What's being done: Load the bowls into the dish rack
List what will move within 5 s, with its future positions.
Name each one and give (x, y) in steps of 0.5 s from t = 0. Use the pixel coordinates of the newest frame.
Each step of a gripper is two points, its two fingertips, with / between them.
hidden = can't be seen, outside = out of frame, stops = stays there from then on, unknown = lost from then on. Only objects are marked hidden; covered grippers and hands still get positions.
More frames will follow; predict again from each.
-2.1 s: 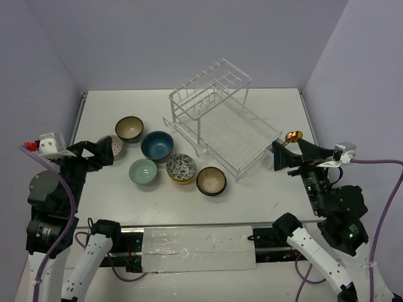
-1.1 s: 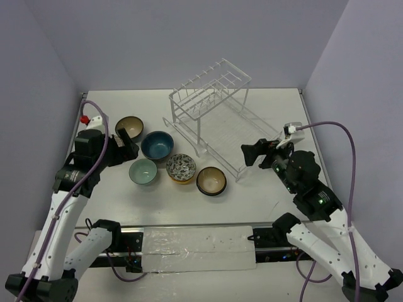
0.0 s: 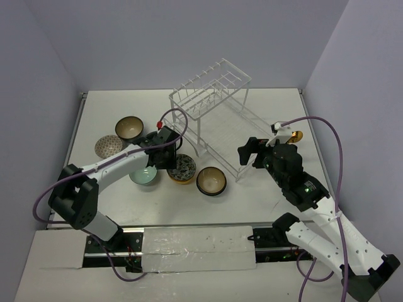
pink bowl with black floral interior: (181, 167) (184, 164) (186, 155) (186, 154) (186, 152) (188, 148) (193, 130) (200, 86) (188, 85) (189, 85) (188, 91)
robot's left gripper: (168, 167)/(174, 167) (172, 165)/(172, 165) (171, 153)/(172, 153) (171, 151)/(171, 152) (170, 150)/(171, 150) (170, 149)/(170, 149) (147, 139)/(170, 135) (108, 142)/(128, 132) (106, 151)/(126, 141) stops
robot's right gripper: (239, 148)/(261, 148) (240, 148)/(261, 148) (225, 152)/(243, 149) (198, 145)/(213, 141) (194, 147)/(204, 145) (198, 147)/(199, 146) (209, 127)/(210, 127) (211, 81)/(212, 81) (198, 78)/(198, 77) (197, 77)/(198, 77) (195, 82)/(196, 81)

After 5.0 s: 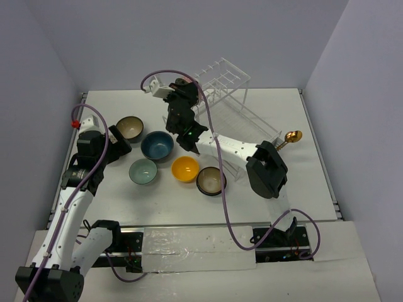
pale green bowl: (143, 172) (143, 172) (143, 172) (143, 172) (143, 172) (143, 172) (149, 168) (159, 162) (178, 153) (181, 152) (181, 152)
robot's left gripper: (108, 152)/(128, 142) (108, 152)/(128, 142) (107, 152)/(127, 142) (113, 155)/(133, 145) (119, 172)/(137, 160) (128, 182)/(138, 174) (134, 178)/(134, 178) (144, 171)/(144, 171) (164, 155)/(165, 155) stops
robot's right gripper: (195, 81)/(196, 81) (193, 87)/(196, 84) (188, 97)/(200, 85) (197, 99)/(222, 86) (211, 146)/(233, 136) (209, 153)/(230, 142) (208, 154)/(229, 143) (198, 153)/(216, 144) (189, 152)/(203, 146) (191, 148)/(198, 146) (193, 148)/(196, 147)

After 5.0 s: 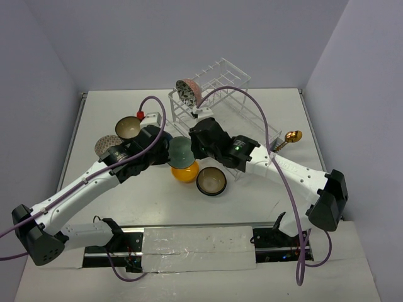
pale green bowl: (181, 152) (190, 135) (206, 98) (213, 66) (204, 69) (199, 78) (198, 81) hidden hidden hidden (197, 87)
robot's left gripper: (167, 153)/(167, 153) (157, 150)/(177, 147) (127, 134)/(147, 125) (117, 145)/(137, 136) stops
robot's right gripper: (193, 148)/(196, 147) (203, 143)/(203, 143) (227, 90)/(227, 90) (225, 60)/(225, 60) (213, 62)/(213, 62) (209, 71)/(209, 71) (209, 74)/(209, 74) (205, 79)/(207, 77) (201, 82)/(207, 78) (200, 83)/(209, 76) (212, 70)/(224, 65)

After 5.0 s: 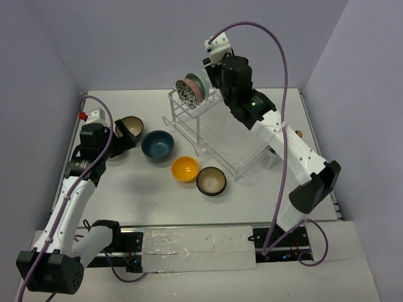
brown and white lattice-patterned bowl: (109, 147) (109, 147) (109, 147) (109, 147) (109, 147) (109, 147) (110, 147) (112, 145) (151, 141) (164, 141) (168, 142)
robot's left gripper: (115, 146)/(135, 137) (115, 146)/(135, 137) (116, 147)/(136, 138) (117, 157)/(134, 144) (103, 170)/(115, 152) (101, 165)/(105, 155) (103, 159)/(103, 159) (100, 152)/(100, 152) (139, 143)/(139, 143) (151, 143)/(151, 143) (153, 143)/(153, 143)
robot's right gripper: (214, 69)/(225, 64) (202, 76)/(212, 71) (202, 81)/(213, 76) (224, 96)/(247, 90) (222, 130)/(241, 127) (225, 135)/(242, 131) (225, 136)/(243, 132) (208, 147)/(224, 139) (179, 139)/(195, 131) (175, 135)/(186, 132) (177, 136)/(183, 134)

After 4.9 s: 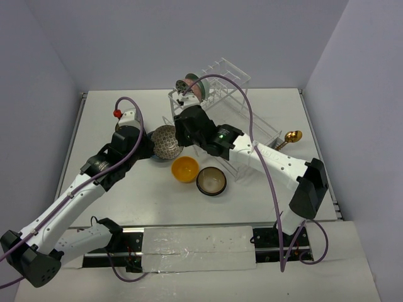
brown and white lattice-patterned bowl: (167, 142) (172, 142) (204, 99) (229, 61) (213, 63) (212, 72) (212, 76) (212, 71) (211, 72) (207, 77) (204, 82)
robot's left gripper: (153, 143)/(153, 143) (149, 141)/(161, 138) (123, 130)/(143, 121) (114, 147)/(133, 137) stops
robot's right gripper: (177, 136)/(183, 134) (185, 136)/(185, 136) (223, 96)/(223, 96) (239, 54)/(239, 54) (221, 55)/(221, 55) (219, 64)/(219, 64) (218, 70)/(218, 70) (220, 58)/(220, 58) (218, 66)/(218, 66) (213, 72)/(214, 71) (209, 76)/(215, 71)

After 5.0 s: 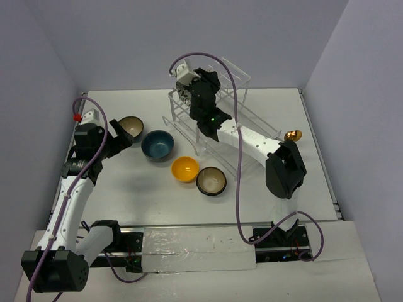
orange-yellow bowl: (185, 169) (185, 169) (185, 169) (185, 169) (185, 169) (188, 167) (187, 167) (181, 157) (178, 156) stops
robot's left gripper: (113, 146)/(132, 137) (113, 146)/(131, 136) (115, 147)/(133, 138) (134, 154)/(151, 145) (164, 171)/(182, 165) (175, 170)/(180, 168) (175, 169)/(175, 169) (165, 157)/(166, 157) (164, 156)/(164, 156) stops
robot's right gripper: (208, 76)/(215, 71) (207, 79)/(221, 70) (229, 82)/(253, 76) (233, 116)/(258, 114) (232, 137)/(255, 138) (233, 141)/(255, 141) (227, 146)/(248, 143) (203, 150)/(221, 144) (190, 153)/(202, 148) (188, 151)/(195, 149) (191, 150)/(192, 150)

